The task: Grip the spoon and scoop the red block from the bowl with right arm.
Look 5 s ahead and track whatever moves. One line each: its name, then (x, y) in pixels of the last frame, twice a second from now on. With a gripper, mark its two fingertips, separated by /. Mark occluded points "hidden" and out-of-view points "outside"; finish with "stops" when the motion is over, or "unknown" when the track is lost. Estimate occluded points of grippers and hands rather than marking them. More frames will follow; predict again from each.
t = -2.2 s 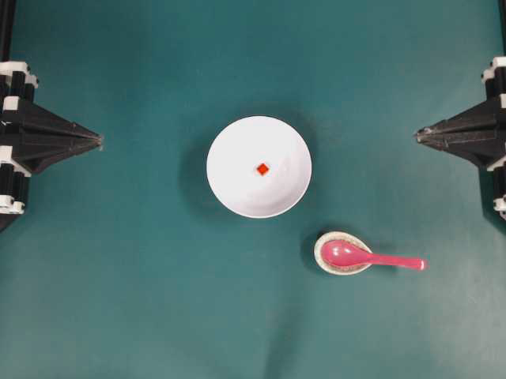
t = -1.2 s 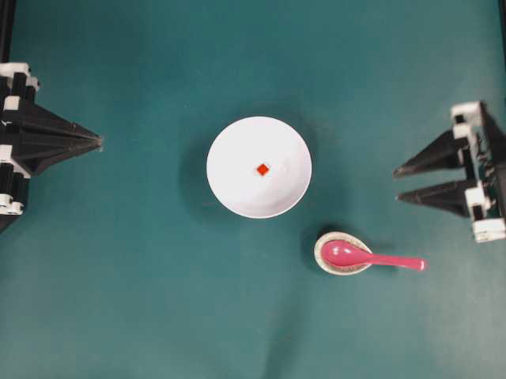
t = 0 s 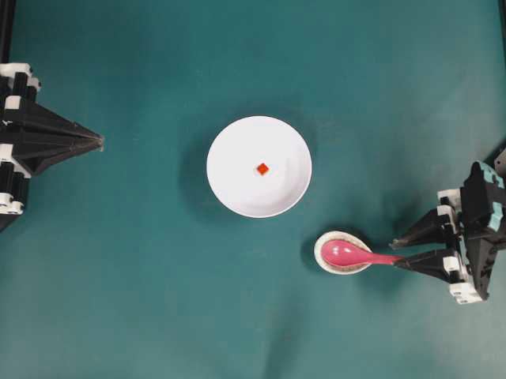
pink spoon: (368, 256) (368, 256) (368, 257) (368, 257) (368, 257) (361, 251) (331, 237) (293, 225) (271, 221) (276, 200) (287, 174)
small red block: (263, 169) (263, 169) (263, 169) (263, 169) (263, 169) (263, 169) (263, 169) (258, 163) stops
white bowl: (259, 167) (259, 167) (259, 167) (259, 167) (259, 167) (259, 167) (259, 167) (254, 160) stops
robot's right gripper: (400, 276)/(396, 238) (401, 283)/(398, 246) (401, 280)/(398, 242) (401, 277)/(398, 239) (400, 275)/(397, 239) (400, 271)/(398, 244) (372, 265)/(373, 239) (319, 231)/(325, 207) (306, 244)/(306, 215) (306, 183)/(308, 156) (308, 157)/(307, 128)

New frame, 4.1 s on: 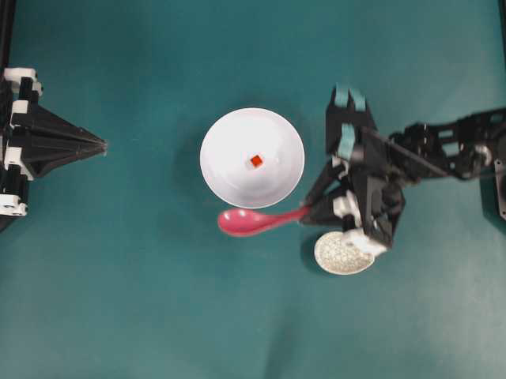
pink spoon: (267, 220) (278, 195) (289, 169) (295, 150) (282, 153) (265, 152) (261, 155) (258, 157) (270, 159) (285, 159) (282, 147)
small red block: (256, 161) (256, 161) (256, 161) (255, 161) (245, 161) (227, 160) (224, 160) (224, 161) (238, 159) (255, 155) (253, 144)
robot's right gripper: (301, 229)/(302, 201) (309, 179)/(309, 151) (309, 153)/(308, 124) (308, 157)/(307, 128) (298, 164)/(296, 136) (280, 162)/(279, 134) (270, 165)/(269, 137) (271, 170)/(272, 142) (285, 183)/(287, 155) (315, 177)/(317, 148) (323, 166)/(324, 134)

